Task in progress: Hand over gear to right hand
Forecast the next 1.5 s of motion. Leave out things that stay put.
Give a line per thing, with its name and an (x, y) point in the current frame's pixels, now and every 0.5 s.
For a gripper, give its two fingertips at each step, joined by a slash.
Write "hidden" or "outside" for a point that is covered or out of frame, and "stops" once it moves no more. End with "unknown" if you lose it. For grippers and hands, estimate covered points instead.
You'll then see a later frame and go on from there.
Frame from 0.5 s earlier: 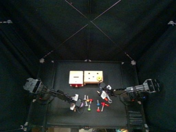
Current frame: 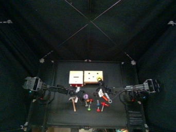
purple gear: (86, 97) (88, 92) (89, 90) (89, 90)
robot's left gripper: (87, 94)/(85, 100) (89, 87)/(88, 94) stops
robot's right gripper: (92, 94)/(95, 91) (90, 92)/(93, 90) (88, 90)/(91, 88) (89, 90)/(90, 89)

